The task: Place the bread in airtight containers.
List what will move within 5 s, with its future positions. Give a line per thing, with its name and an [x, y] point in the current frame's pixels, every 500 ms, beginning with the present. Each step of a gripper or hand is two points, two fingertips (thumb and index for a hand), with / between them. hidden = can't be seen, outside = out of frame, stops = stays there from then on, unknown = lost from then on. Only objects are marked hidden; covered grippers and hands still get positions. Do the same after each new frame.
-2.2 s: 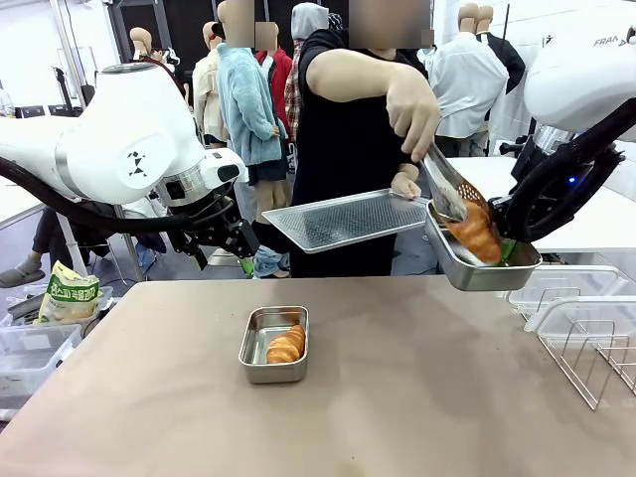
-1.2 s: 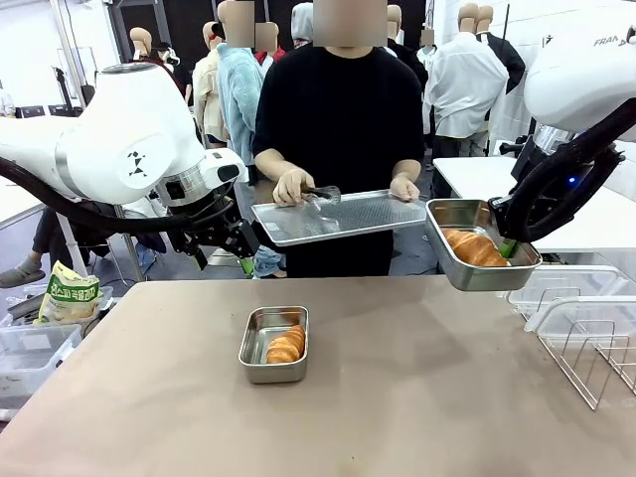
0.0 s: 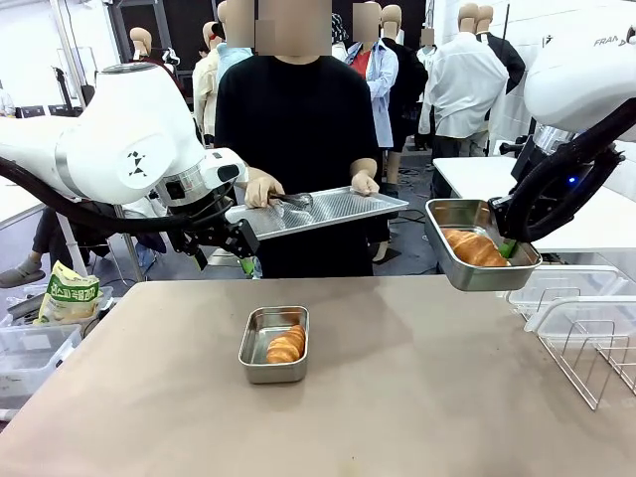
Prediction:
large golden croissant: [475, 248] [475, 255] [467, 288] [441, 326] [427, 343] [424, 353] [423, 354] stops
stainless steel container: [482, 245] [482, 251] [475, 284] [449, 321] [434, 338] [431, 348] [431, 350] [430, 351] [428, 353] stops
perforated metal tray: [314, 212] [323, 211] [326, 206] stops
metal serving tongs: [285, 204] [293, 200] [298, 198] stops
hand on the left: [282, 192]/[265, 206] [298, 189]/[277, 204] [311, 188]/[286, 203] [312, 187]/[287, 202] [312, 187]/[287, 202] [312, 187]/[287, 202] [312, 187]/[286, 203] [312, 187]/[286, 203] [312, 187]/[286, 203] [312, 188]/[286, 204] [302, 187]/[280, 201]
hand on the right: [366, 194]/[376, 197] [379, 195]/[390, 198] [387, 195]/[398, 198] stops
robot's right gripper: [505, 255]/[503, 255] [505, 255]/[503, 255] [502, 296]/[501, 296] [472, 329]/[471, 329] [457, 346]/[456, 346] [459, 356]/[451, 355] [474, 350]/[442, 347] [482, 349]/[439, 343] [481, 345]/[438, 339] [481, 345]/[438, 340] [509, 307]/[463, 305]

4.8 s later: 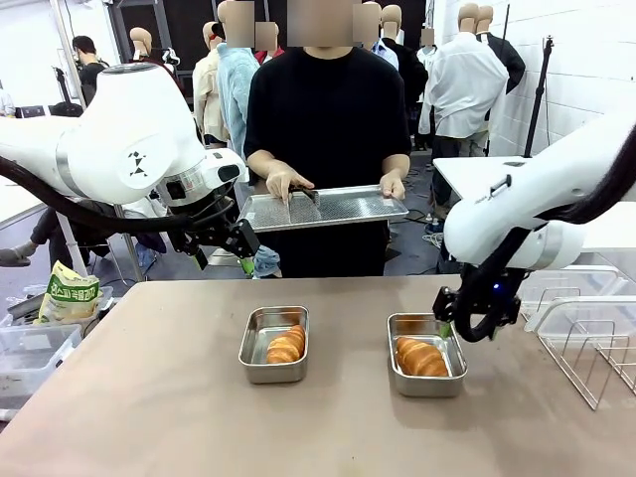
perforated metal tray: [323, 207] [324, 201] [324, 201] [349, 192] [465, 173] [504, 182] [519, 198] [534, 214] stops
metal serving tongs: [296, 198] [298, 189] [298, 189] [321, 183] [440, 172] [481, 181] [497, 196] [514, 211] stops
hand on the left: [312, 188]/[286, 204] [288, 185]/[270, 196] [288, 186]/[270, 197] [280, 183]/[266, 194] [425, 185]/[416, 198] [460, 190]/[452, 204] [458, 194]/[449, 210] [456, 199]/[446, 216] [289, 244]/[282, 256] [239, 267]/[233, 277] [244, 269]/[238, 280]
hand on the right: [388, 196]/[399, 199] [390, 192]/[401, 195] [390, 192]/[401, 195] [405, 182]/[417, 184] [455, 161]/[466, 158] [470, 163]/[483, 158] [474, 171]/[488, 166] [478, 179]/[494, 174] [366, 243]/[369, 253] [378, 258]/[383, 264] [377, 257]/[382, 264]
robot's right gripper: [489, 336]/[445, 332] [534, 269]/[484, 265] [539, 262]/[489, 254] [542, 261]/[491, 252] [542, 261]/[491, 252] [542, 261]/[491, 252] [542, 261]/[491, 252] [542, 261]/[491, 252] [542, 261]/[491, 252] [542, 260]/[491, 252] [573, 244]/[525, 244]

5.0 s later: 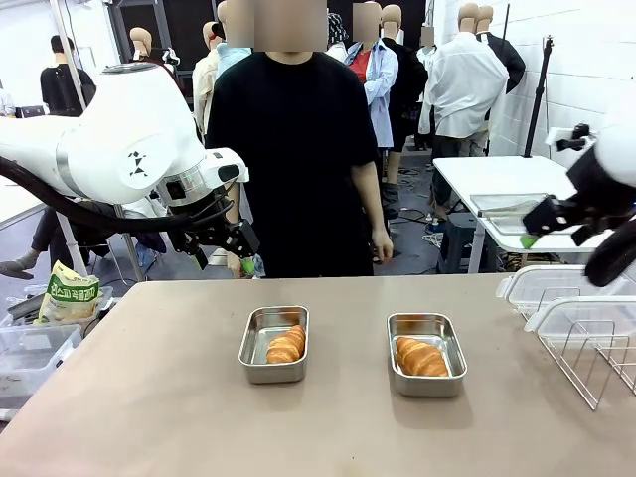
hand on the left: [244, 269]/[238, 280] [273, 274]/[264, 282] stops
hand on the right: [377, 257]/[382, 264] [387, 265]/[393, 271] [391, 268]/[398, 274] stops
robot's right gripper: [573, 244]/[525, 244] outside/[609, 280] outside outside [634, 250]/outside [618, 277]/outside [608, 277]/outside [594, 286]/[625, 324] [591, 297]/[620, 332] [598, 307]/[613, 326] [599, 312]/[601, 315]

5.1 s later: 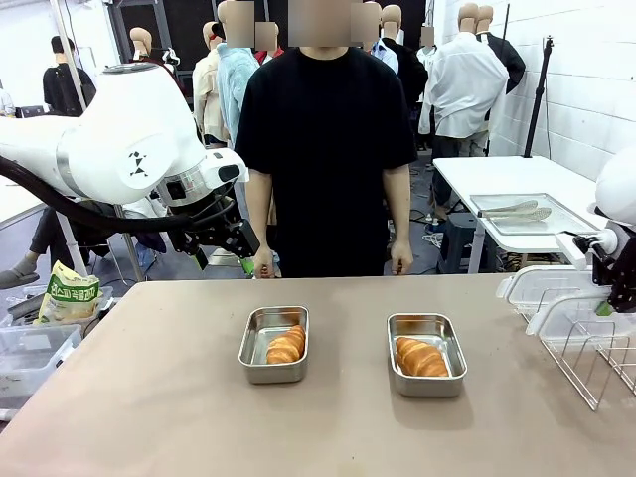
clear plastic snap lid: [591, 315] [594, 313] [610, 288] [622, 256] [580, 179] [498, 122] [467, 140] [435, 158] stops
hand on the left: [272, 274]/[264, 282] [272, 274]/[264, 282] [272, 274]/[264, 282] [272, 274]/[264, 282] [272, 274]/[264, 282] [272, 274]/[265, 282] [273, 274]/[265, 282] [274, 274]/[266, 282] [275, 274]/[266, 282] [304, 244]/[300, 257] [351, 199]/[349, 216]
hand on the right: [395, 270]/[402, 275] [395, 270]/[402, 275] [395, 270]/[402, 275] [395, 270]/[402, 275] [395, 270]/[403, 275] [396, 270]/[404, 275] [397, 270]/[405, 275] [397, 270]/[405, 275] [397, 270]/[405, 275] [416, 252]/[425, 258] [442, 200]/[460, 205]
robot's right gripper: [599, 312]/[601, 315] [605, 311]/[607, 314] [627, 283]/[629, 286] outside [602, 160]/[604, 163] [498, 111]/[499, 114] [440, 148]/[442, 150] [441, 153]/[443, 155] stops

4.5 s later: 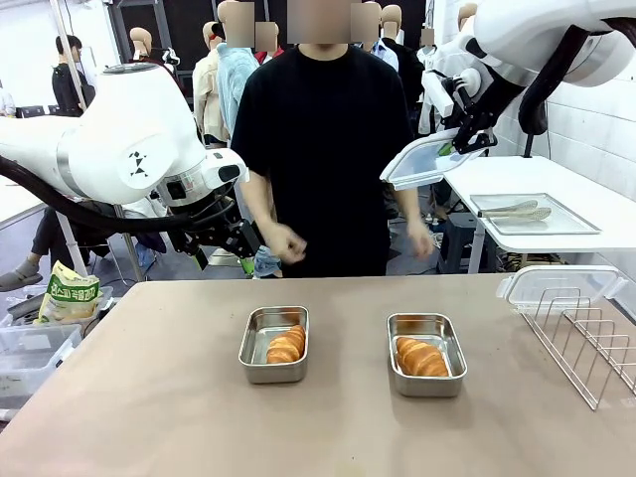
clear plastic snap lid: [432, 158] [432, 158] [432, 158] [432, 158] [432, 158] [432, 158] [432, 158] [432, 158] [432, 158] [430, 160] [422, 171]
hand on the left: [304, 244]/[300, 257] [351, 199]/[349, 216] [399, 153]/[397, 174] [399, 152]/[397, 173] [399, 152]/[397, 173] [399, 152]/[397, 173] [399, 152]/[397, 173] [399, 152]/[397, 173] [399, 152]/[397, 173] [397, 154]/[396, 174] [391, 165]/[389, 185]
hand on the right: [416, 252]/[425, 258] [442, 200]/[460, 205] [467, 147]/[494, 151] [467, 147]/[494, 151] [467, 147]/[494, 151] [467, 147]/[494, 151] [467, 147]/[494, 151] [467, 147]/[494, 151] [467, 147]/[494, 151] [464, 150]/[490, 154] [455, 159]/[478, 165]
robot's right gripper: [440, 153]/[442, 156] [440, 153]/[442, 156] [440, 153]/[442, 156] [440, 153]/[442, 156] [440, 153]/[441, 156] [440, 153]/[441, 156] [440, 153]/[441, 155] [440, 153]/[441, 155] [439, 153]/[441, 155] [437, 150]/[442, 158] [432, 139]/[449, 166]

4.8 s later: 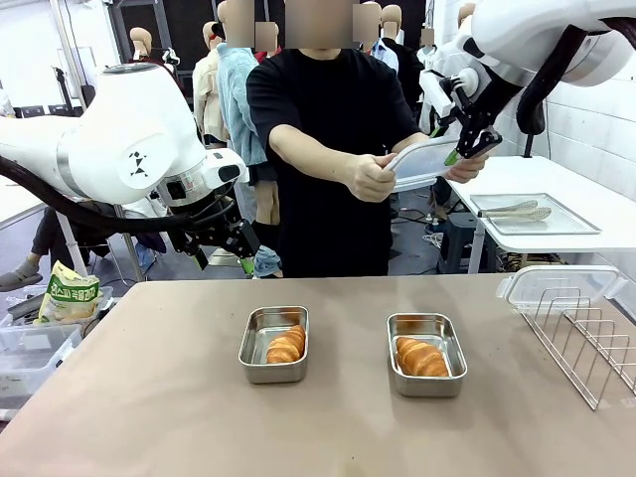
clear plastic snap lid: [428, 163] [413, 183] [398, 203] [391, 211] [401, 218] [414, 257] [421, 302] [428, 347] stops
hand on the left: [396, 156]/[394, 176] [384, 180]/[382, 199] [373, 203]/[371, 222] [368, 214]/[367, 230] [373, 220]/[372, 239] [380, 255]/[374, 278] [388, 298]/[378, 317] [396, 341]/[382, 356] [394, 339]/[385, 357] [407, 303]/[402, 324] [413, 282]/[412, 303]
hand on the right: [461, 152]/[487, 157] [445, 170]/[464, 178] [429, 187]/[442, 198] [419, 193]/[428, 206] [423, 201]/[437, 214] [435, 241]/[456, 254] [443, 286]/[467, 300] [450, 332]/[479, 346] [450, 333]/[467, 349] [426, 351]/[440, 375] [408, 364]/[423, 393]
robot's right gripper: [434, 143]/[446, 164] [430, 134]/[453, 169] [429, 135]/[452, 170] [430, 135]/[453, 170] [430, 135]/[453, 170] [430, 135]/[453, 170] [430, 135]/[453, 170] [430, 135]/[453, 170] [437, 132]/[461, 167] [542, 185]/[573, 219] [579, 242]/[614, 276]

